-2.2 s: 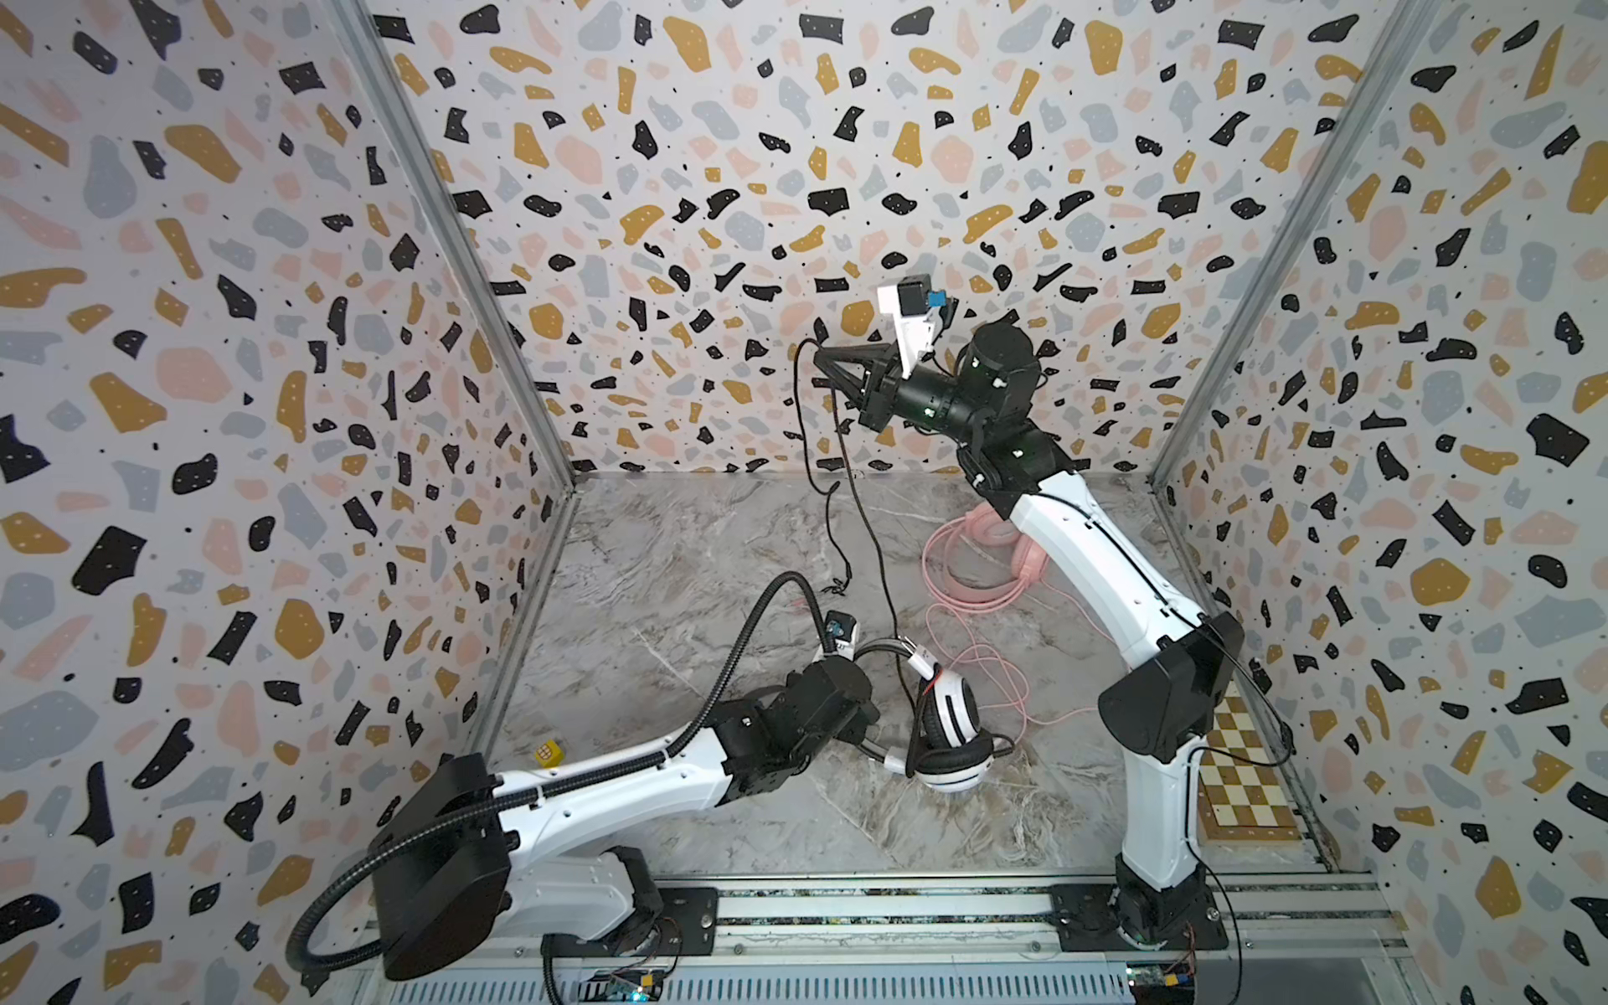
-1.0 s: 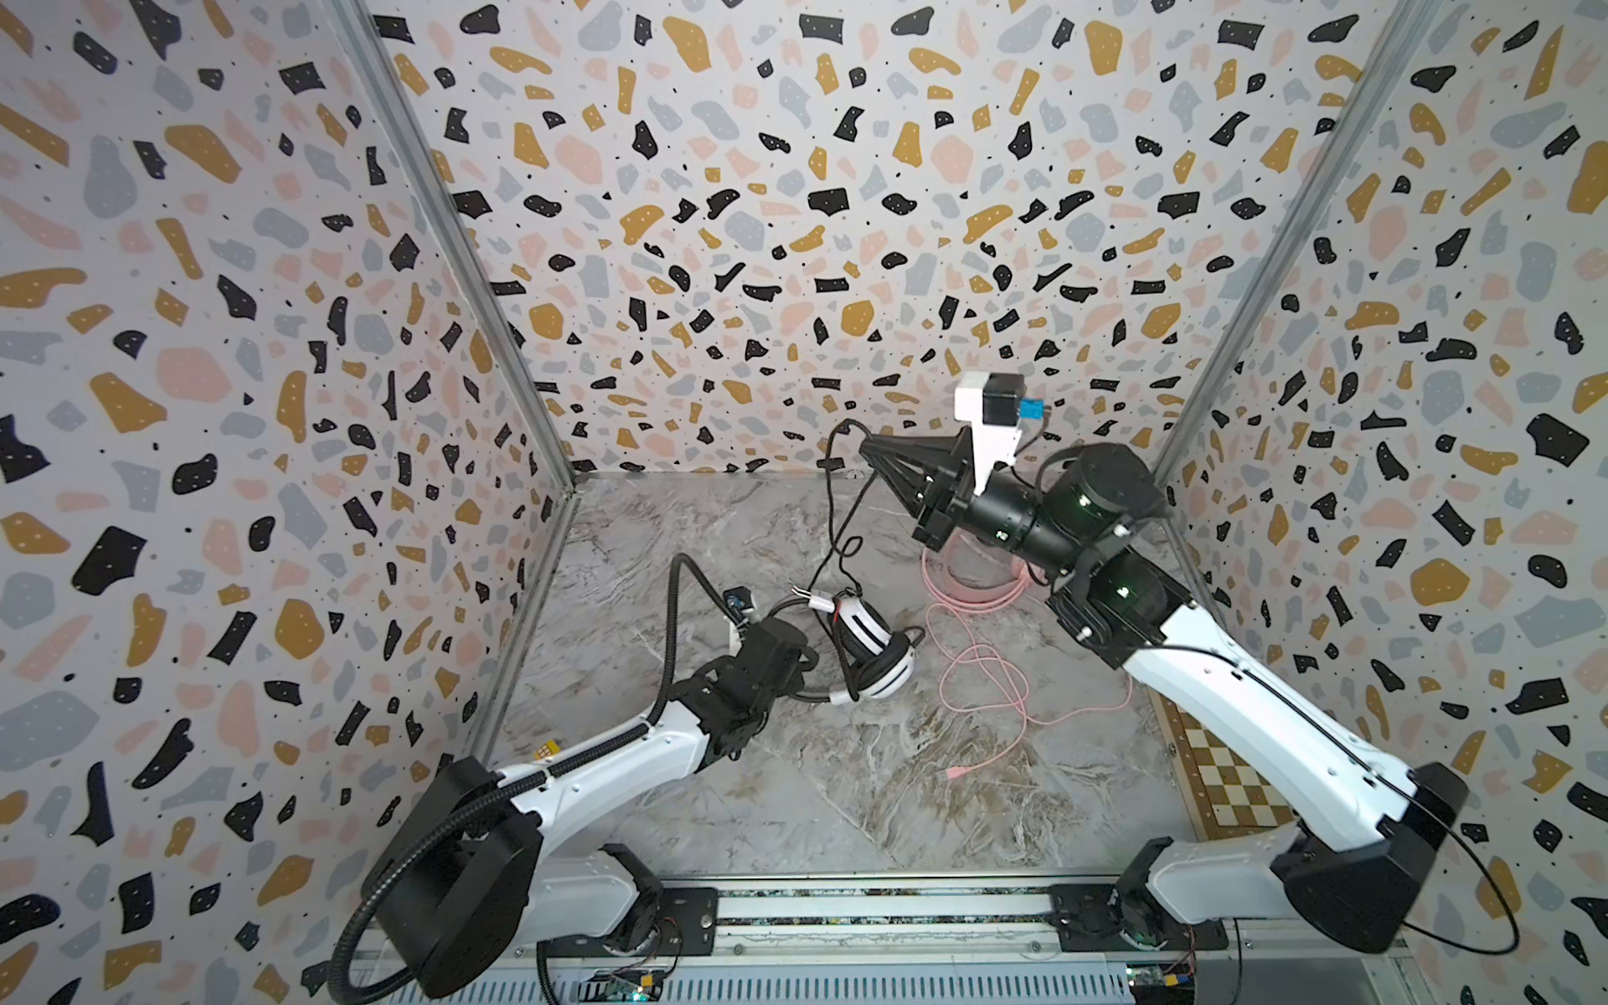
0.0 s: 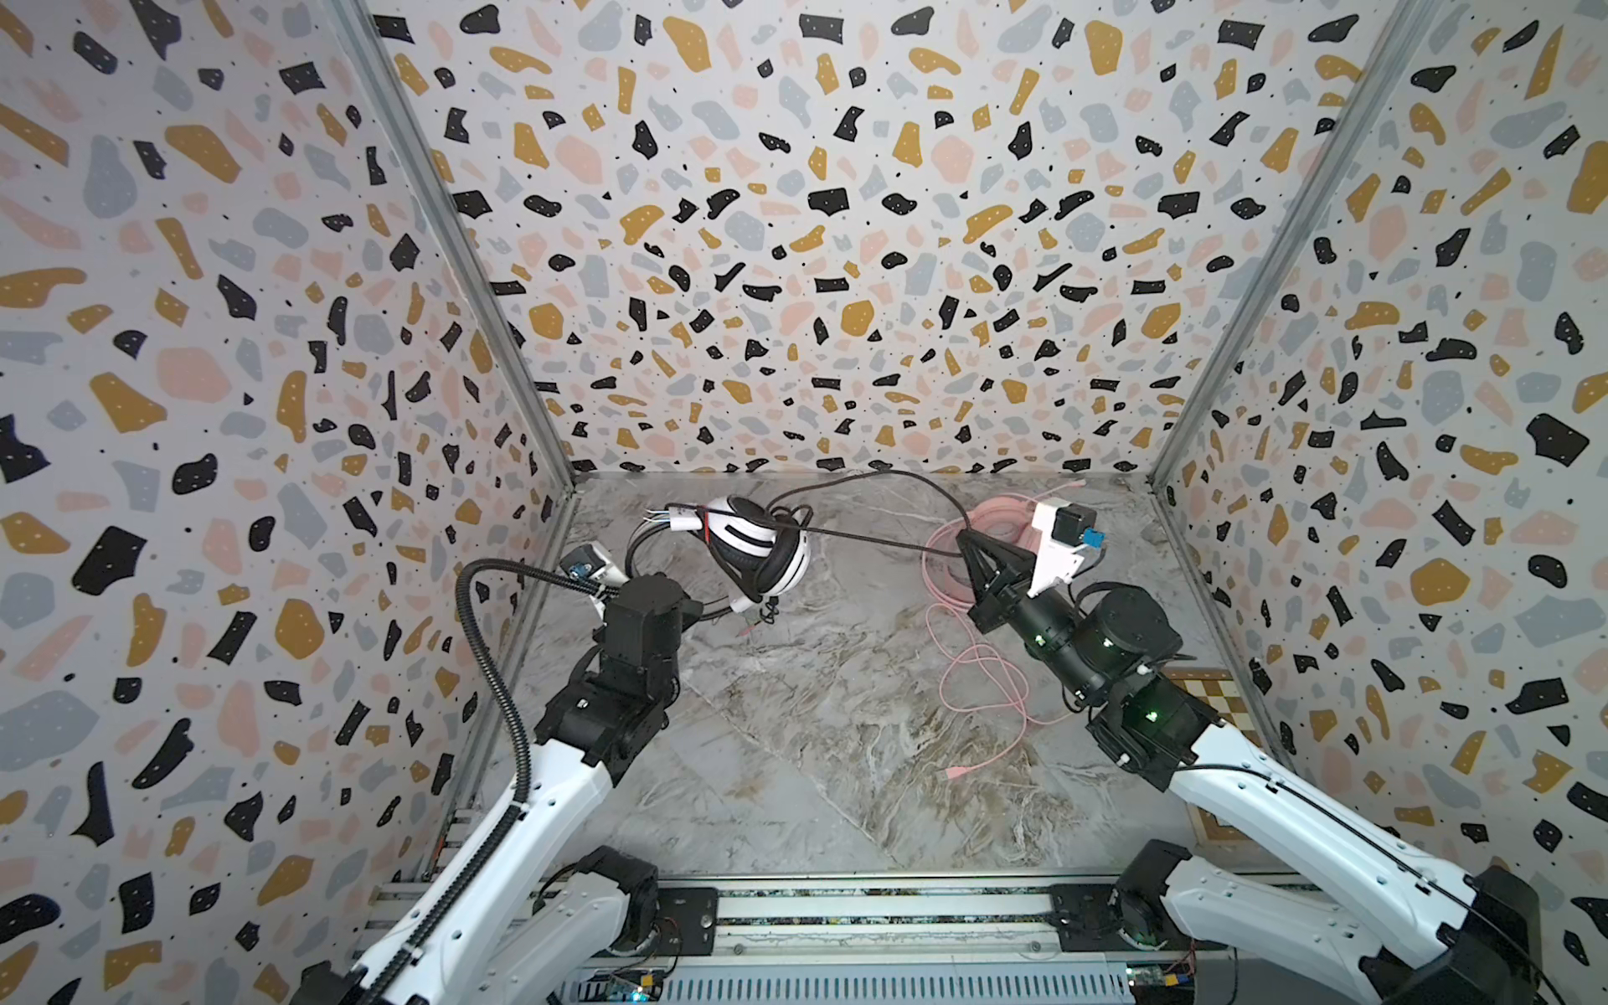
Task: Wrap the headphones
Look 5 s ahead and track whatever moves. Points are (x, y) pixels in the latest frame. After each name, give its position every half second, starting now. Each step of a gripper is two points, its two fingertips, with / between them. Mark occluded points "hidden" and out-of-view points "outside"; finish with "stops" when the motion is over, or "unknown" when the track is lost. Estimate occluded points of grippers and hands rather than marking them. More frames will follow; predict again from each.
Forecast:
black and white wired headphones: (734, 555) (687, 546) (667, 545) (715, 562) (733, 558) (739, 563) (739, 570) (774, 596) (823, 633) (874, 661) (857, 641)
robot's left gripper: (647, 577)/(648, 577) (598, 583)/(599, 583) (579, 587)/(580, 587) (614, 567)/(615, 567) (649, 557)/(650, 557) (644, 535)/(645, 535) (642, 547)/(642, 546) (686, 558)/(687, 558) (759, 583)/(760, 583) (821, 604)/(822, 604) (787, 595)/(788, 595)
robot's right gripper: (963, 534)/(964, 533) (962, 559)/(963, 559) (965, 558)/(967, 558) (953, 541)/(968, 537) (907, 548)/(918, 543) (818, 664)/(845, 651) (808, 675)/(826, 663) (871, 570)/(872, 570) (905, 358)/(906, 358) (875, 354)/(876, 354) (973, 264)/(974, 264)

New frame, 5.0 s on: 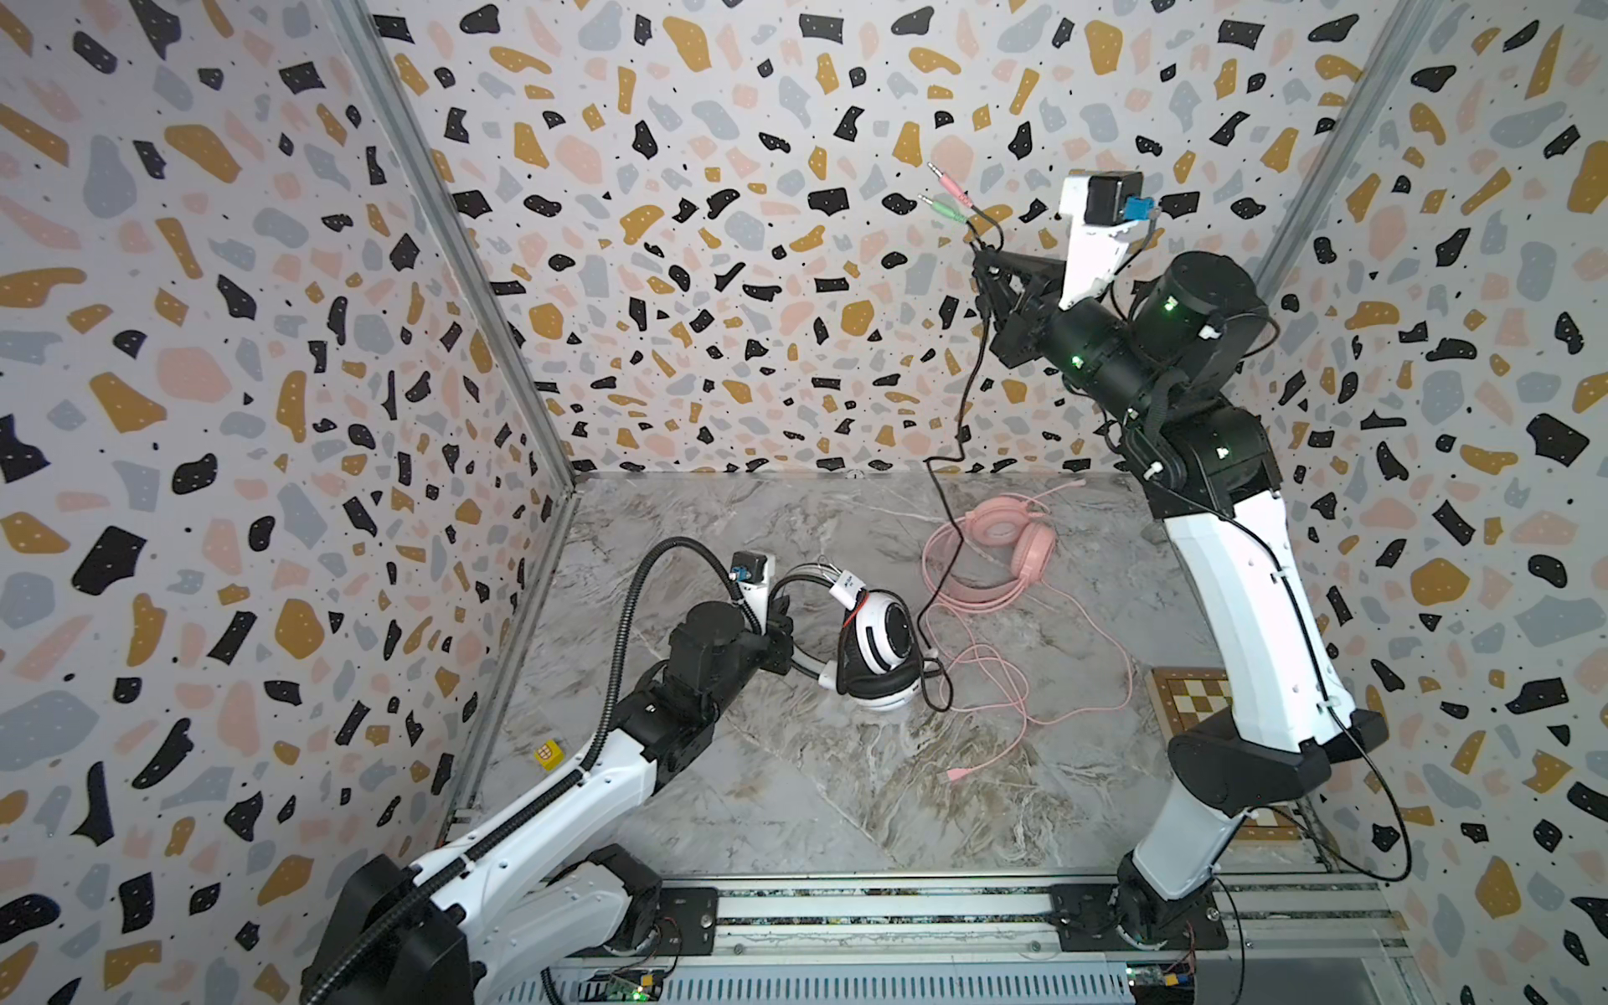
black and white wired headphones: (857, 641) (791, 633) (781, 642) (807, 640) (841, 642) (842, 671) (829, 683) (818, 690) (811, 676) stops
robot's left gripper: (788, 595)/(788, 595) (713, 613)/(714, 612) (701, 616)/(702, 616) (731, 617)/(732, 617) (783, 584)/(783, 585) (770, 659)/(771, 659) (758, 670)/(759, 670) (759, 656)/(759, 656) (750, 647)/(750, 647) (753, 635)/(754, 635) (754, 634)/(755, 634)
robot's right gripper: (973, 264)/(974, 264) (1061, 188)/(1063, 188) (1223, 57)/(1225, 56) (1259, 75)/(1261, 74) (1074, 337)/(1075, 337) (1082, 292)/(1083, 292) (1027, 325)/(1028, 325) (963, 460)/(964, 460) (950, 504)/(979, 501) (994, 612)/(1021, 612) (964, 645)/(986, 643)

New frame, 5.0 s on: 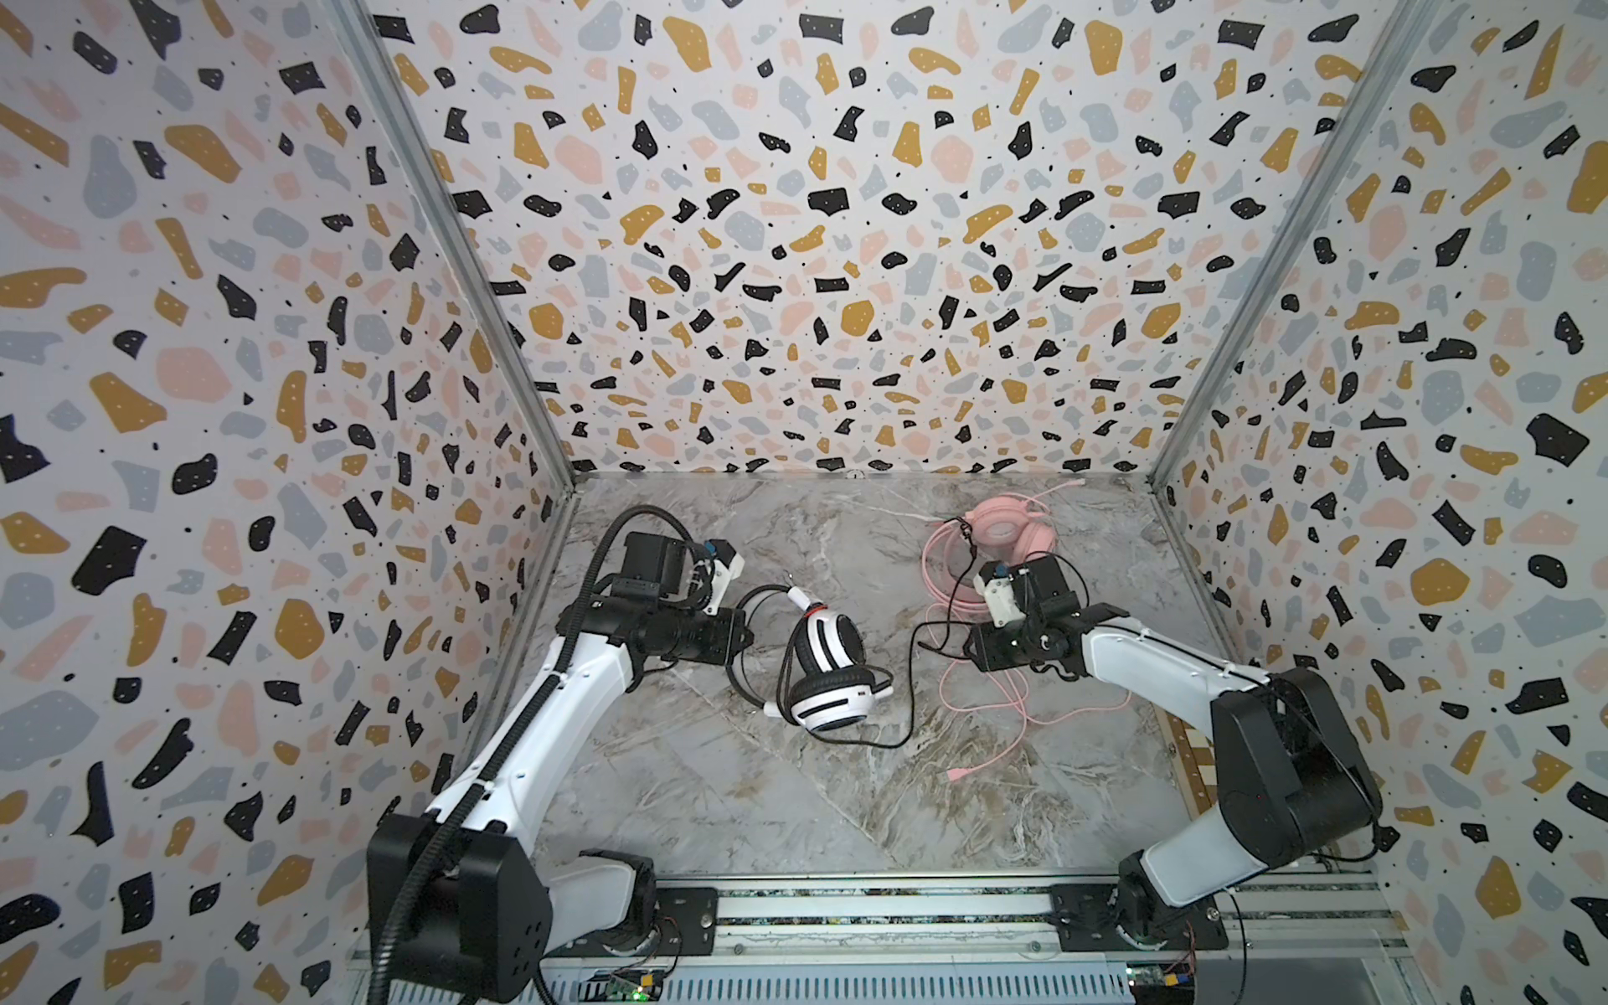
black and white wired headphones: (812, 663) (812, 663) (814, 671) (816, 677) (823, 692) (849, 730) (866, 737) (860, 707) (850, 646) (841, 590) (831, 544)
robot's left gripper: (754, 634)/(755, 634) (755, 634)/(756, 634) (757, 641)/(758, 641) (760, 644)/(760, 644) (773, 661)/(773, 661) (793, 696)/(793, 696) (812, 700)/(812, 700) (805, 687)/(805, 687) (793, 638)/(794, 638) (764, 585)/(765, 585) (765, 568)/(765, 568)
robot's right gripper: (964, 645)/(986, 643) (927, 661)/(954, 647) (932, 655)/(954, 643) (943, 625)/(944, 624) (948, 397)/(949, 397) (985, 318)/(986, 318) (1012, 246)/(1013, 246) (1033, 219)/(1034, 218) (1066, 205)/(1066, 204) (1007, 299)/(1007, 298) (957, 342)/(957, 341)

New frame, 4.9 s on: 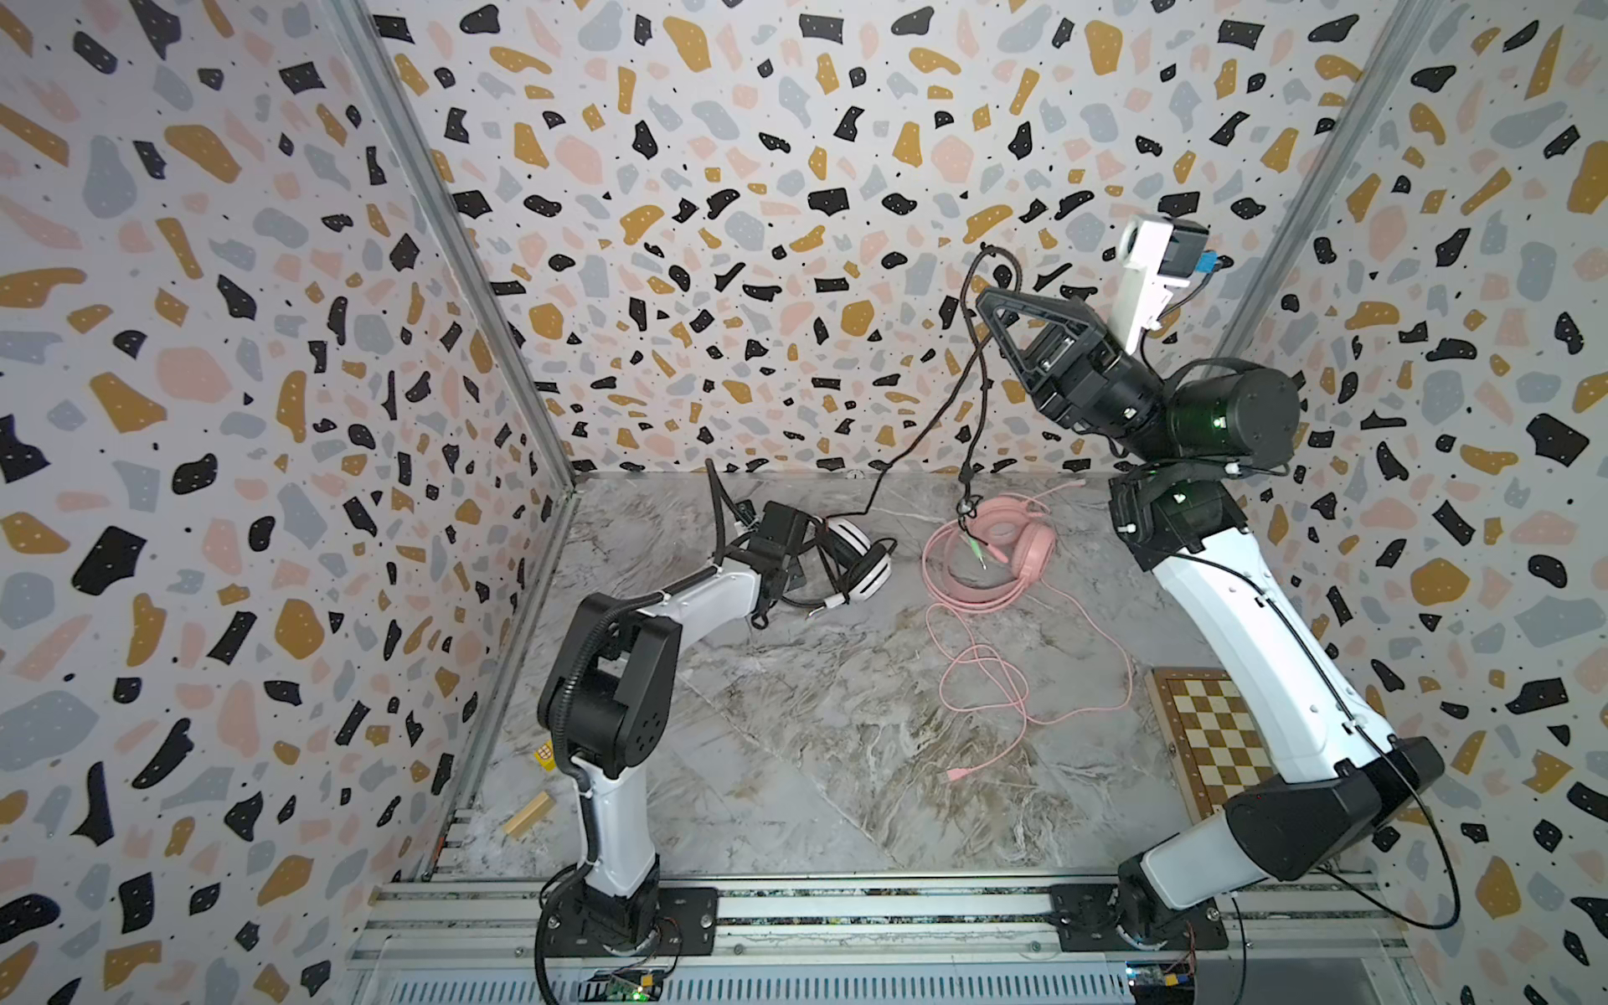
black and white wired headphones: (839, 560) (796, 480) (797, 474) (749, 431) (759, 443) (752, 466) (786, 519) (877, 628) (922, 633) (945, 641) (945, 641)
robot's left gripper: (767, 570)/(767, 570) (733, 510)/(734, 510) (745, 511)/(746, 510) (698, 475)/(698, 475) (726, 483)/(726, 483) (712, 495)/(712, 494) (732, 518)/(732, 517) (831, 611)/(831, 612) (867, 619)/(868, 619) stops
robot's right gripper: (974, 316)/(974, 315) (934, 469)/(934, 468) (915, 532)/(915, 531) (969, 565)/(969, 564) (991, 530)/(991, 530) (1048, 496)/(1048, 496) (1066, 474)/(1067, 475) (1003, 394)/(1004, 395) (945, 392)/(946, 392) (928, 403)/(928, 403) (916, 427)/(916, 427)

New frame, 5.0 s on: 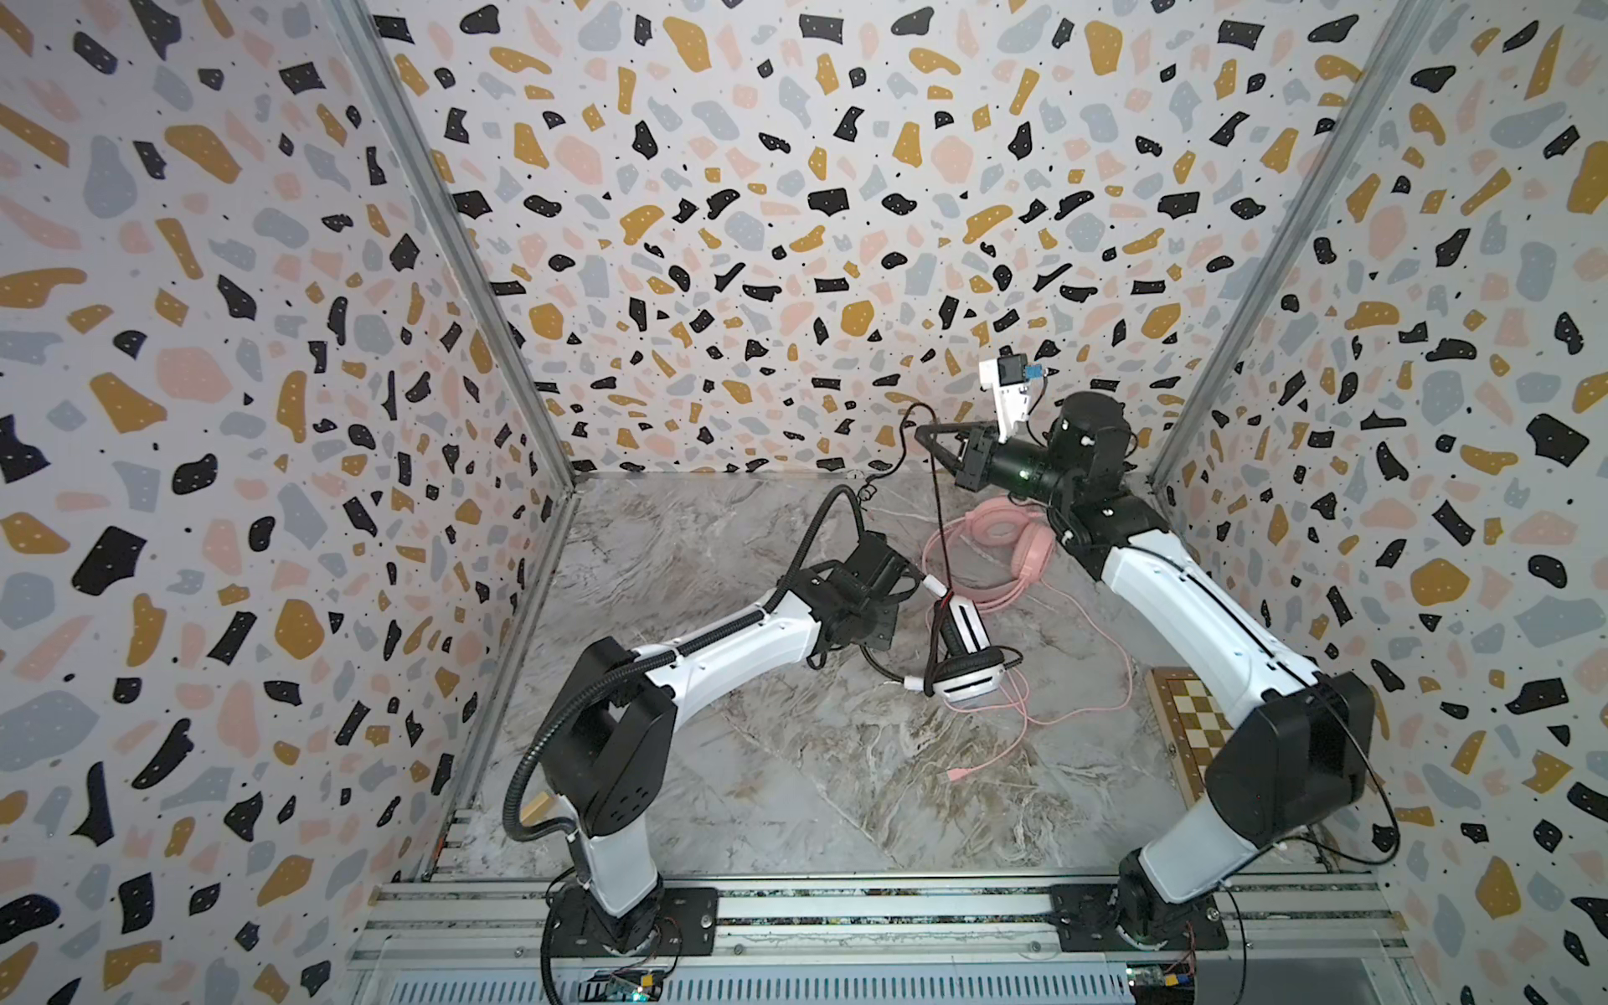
black and white wired headphones: (945, 641) (909, 583) (869, 545) (858, 525) (847, 505) (838, 490) (838, 493) (836, 506) (837, 530) (842, 551) (842, 568)
robot's left gripper: (875, 617)/(876, 617) (834, 579)/(835, 579) (795, 540)/(796, 540) (782, 538)/(783, 538) (768, 513)/(769, 512) (760, 500)/(761, 500) (759, 497)/(759, 496) (754, 502)/(755, 502) (761, 523)/(762, 523) (769, 538)/(769, 538) (771, 545)/(772, 545)
robot's right gripper: (914, 434)/(915, 434) (875, 555)/(876, 555) (865, 618)/(865, 617) (841, 668)/(847, 658) (843, 655)/(856, 642) (850, 627)/(863, 613) (891, 617)/(902, 612) (897, 499)/(912, 493) (847, 475)/(871, 452) (824, 494)/(843, 458) (797, 529)/(813, 490)

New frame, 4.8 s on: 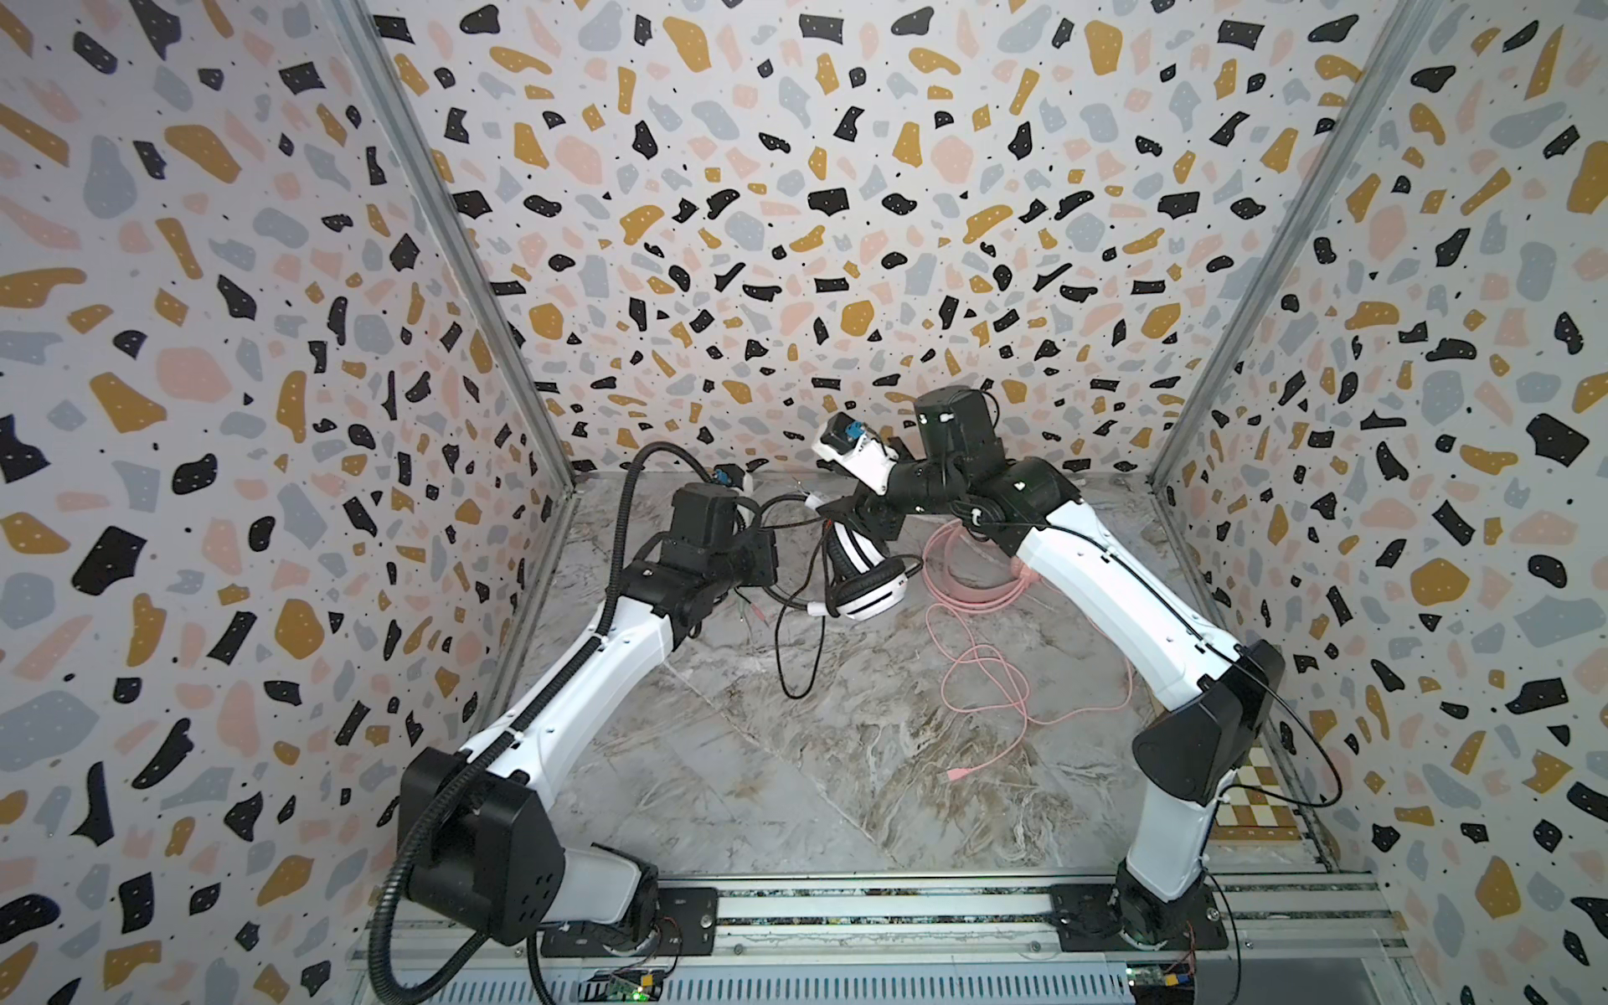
black and white wired headphones: (842, 560) (842, 572) (840, 565) (837, 549) (834, 536) (838, 561) (842, 606) (838, 620) (833, 608) (819, 547) (798, 482)
robot's left gripper: (770, 541)/(770, 541) (771, 547)/(772, 547) (772, 553)/(773, 553) (775, 535)/(776, 535) (777, 527)/(778, 527) (779, 540)/(780, 540) (774, 582)/(775, 582) (768, 606)/(768, 606) (762, 602)/(763, 602) (757, 550)/(758, 550) (731, 483)/(732, 483)
robot's right gripper: (815, 511)/(832, 474) (791, 541)/(808, 499) (798, 544)/(812, 507) (796, 526)/(808, 492) (802, 504)/(802, 503) (818, 448)/(819, 447) (838, 354)/(839, 353) (849, 306)/(849, 305) (840, 349)/(840, 348) (827, 501)/(827, 500) (846, 624)/(846, 624)

